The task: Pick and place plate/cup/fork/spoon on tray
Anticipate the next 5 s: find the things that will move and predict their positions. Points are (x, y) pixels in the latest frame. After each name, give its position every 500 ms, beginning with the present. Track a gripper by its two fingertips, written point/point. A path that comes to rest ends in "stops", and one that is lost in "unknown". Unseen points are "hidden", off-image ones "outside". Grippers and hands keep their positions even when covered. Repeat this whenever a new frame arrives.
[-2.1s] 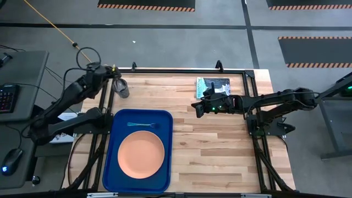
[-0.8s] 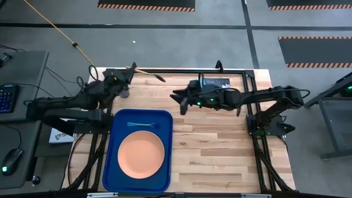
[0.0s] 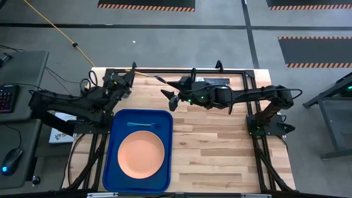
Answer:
metal spoon with orange handle: (147, 75) (149, 74) (146, 74) (149, 78) (155, 84) (167, 93) (176, 101) (171, 107) (168, 108) stops
robot's left gripper: (136, 72)/(135, 71) (138, 73)/(137, 72) (133, 71)/(132, 70) (142, 77)/(141, 76) (142, 77)/(141, 75) (140, 77)/(140, 78) (152, 97)/(153, 107) (162, 108)/(162, 117) (162, 103)/(163, 112) (163, 103)/(163, 112) (162, 102)/(163, 108)
robot's right gripper: (162, 89)/(167, 83) (166, 83)/(170, 79) (166, 86)/(171, 81) (166, 87)/(170, 81) (168, 83)/(168, 82) (185, 77)/(185, 77) (191, 98)/(191, 98) (182, 102)/(182, 102) stops

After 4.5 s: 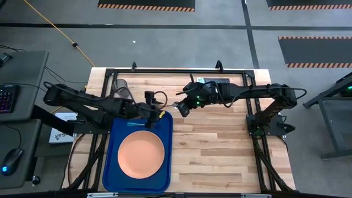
metal spoon with orange handle: (166, 107) (166, 107) (166, 107) (159, 109) (150, 115) (146, 117) (145, 118) stops
robot's left gripper: (163, 103)/(163, 112) (162, 102)/(163, 108) (163, 104)/(163, 106) (155, 105)/(155, 107) (140, 114)/(140, 116) (140, 115)/(140, 117) (140, 114)/(140, 116) (139, 117)/(138, 119) (138, 116)/(138, 120) (143, 102)/(144, 106) (124, 85)/(127, 89)
robot's right gripper: (179, 104)/(179, 104) (181, 103)/(181, 103) (181, 103)/(181, 103) (179, 103)/(183, 100) (191, 108)/(196, 103) (203, 117)/(207, 111) (212, 125)/(217, 121) (211, 124)/(216, 120) (211, 123)/(216, 119) (208, 123)/(213, 119) (206, 118)/(211, 114)

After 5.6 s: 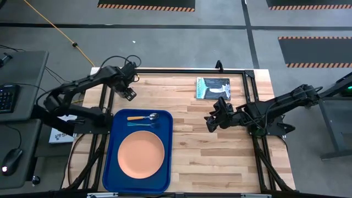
translucent grey cup: (121, 88) (125, 86) (147, 93) (168, 159) (164, 177) (156, 174) (158, 173) (156, 172) stops
robot's left gripper: (123, 88)/(128, 93) (127, 92)/(127, 93) (147, 90)/(147, 90) (161, 163)/(161, 163) (158, 184)/(158, 184) (151, 183)/(151, 183) (153, 181)/(153, 182) (149, 178)/(149, 178) (150, 179)/(150, 179) (151, 177)/(149, 180) (155, 179)/(150, 187)
robot's right gripper: (205, 117)/(209, 113) (203, 117)/(208, 113) (202, 112)/(207, 109) (201, 108)/(207, 105) (200, 123)/(205, 121) (199, 132)/(203, 129) stops

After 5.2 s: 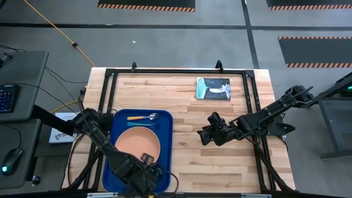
robot's left gripper: (146, 175)/(142, 183) (146, 128)/(146, 135) (146, 115)/(146, 116) (148, 117)/(148, 117) (144, 102)/(144, 102) (126, 83)/(126, 83) (123, 90)/(123, 90) (127, 92)/(127, 92) stops
robot's right gripper: (198, 132)/(202, 128) (198, 133)/(202, 130) (198, 132)/(202, 129) (198, 131)/(202, 127) (205, 99)/(209, 95) (209, 85)/(213, 82) (204, 95)/(206, 89) (205, 104)/(205, 99) (220, 102)/(220, 101) (221, 108)/(221, 108) (221, 108)/(221, 108)

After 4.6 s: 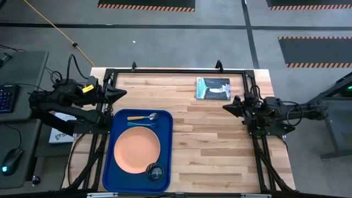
robot's left gripper: (127, 91)/(127, 91) (127, 91)/(127, 91) (127, 90)/(127, 90) (128, 90)/(128, 90) (129, 92)/(129, 92) (108, 89)/(108, 89) (109, 90)/(109, 90) (120, 93)/(120, 93) (123, 93)/(123, 93) (133, 101)/(133, 101) (139, 117)/(139, 117)
robot's right gripper: (222, 107)/(222, 107) (221, 108)/(221, 108) (218, 114)/(218, 114) (217, 118)/(217, 118) stops

